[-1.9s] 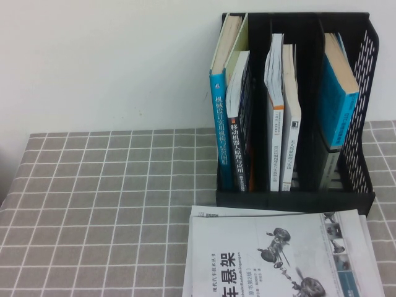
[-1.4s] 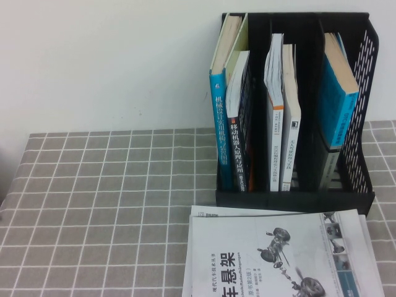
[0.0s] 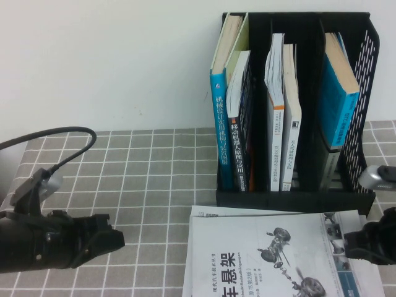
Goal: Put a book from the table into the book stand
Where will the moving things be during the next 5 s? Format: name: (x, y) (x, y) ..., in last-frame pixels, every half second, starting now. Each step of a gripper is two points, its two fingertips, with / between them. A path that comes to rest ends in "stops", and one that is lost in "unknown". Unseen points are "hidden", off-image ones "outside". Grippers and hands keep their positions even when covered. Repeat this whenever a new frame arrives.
white car suspension book: (283, 276) (283, 276) (281, 276) (257, 278) (242, 280) (243, 280) (230, 256) (251, 200) (300, 132) (338, 74) (318, 63)
small thick blue book: (338, 91) (338, 91) (338, 91) (338, 91) (338, 91) (338, 91) (338, 91) hidden hidden hidden (325, 91)
left gripper: (123, 236)/(123, 243) (125, 238)/(125, 245) (126, 239)/(127, 246) (128, 243)/(128, 250) (151, 258)/(136, 277) (170, 269)/(156, 283) (169, 236)/(164, 242) (211, 161)/(206, 167) (285, 76)/(280, 81) (335, 5)/(330, 9) (296, 0)/(291, 0)
right gripper: (345, 237)/(346, 252) (355, 235)/(357, 249) (358, 239)/(361, 251) (338, 243)/(341, 255) (326, 241)/(329, 253) (326, 238)/(329, 250) (347, 211)/(349, 221) outside outside outside outside

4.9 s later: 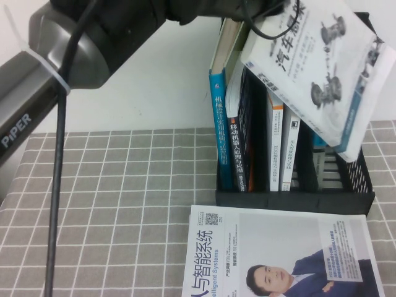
white car suspension book: (319, 67) (314, 48) (326, 74) (337, 99) (336, 110) (335, 121) (334, 130) (346, 114) (349, 104) stops
left gripper: (296, 0)/(291, 0) outside outside (346, 25)/(340, 26) (303, 39)/(295, 35) (260, 53)/(250, 45) (209, 69)/(190, 49) (161, 70)/(133, 33) (156, 74)/(129, 37) (188, 183)/(169, 140) (197, 224)/(183, 184)
right gripper: outside outside outside outside outside outside (320, 219)/(320, 230) (312, 146)/(313, 156) (335, 78)/(336, 88) (374, 101)/(374, 111) outside

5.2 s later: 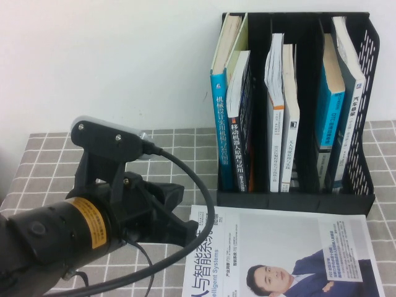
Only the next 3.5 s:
left gripper: (197, 228)/(183, 189) (121, 224)/(115, 182) outside outside outside outside outside outside
right gripper: outside (381, 231)/(382, 243) (376, 233)/(378, 245) (371, 238)/(373, 250) (368, 240)/(370, 252) (366, 240)/(368, 252) outside outside

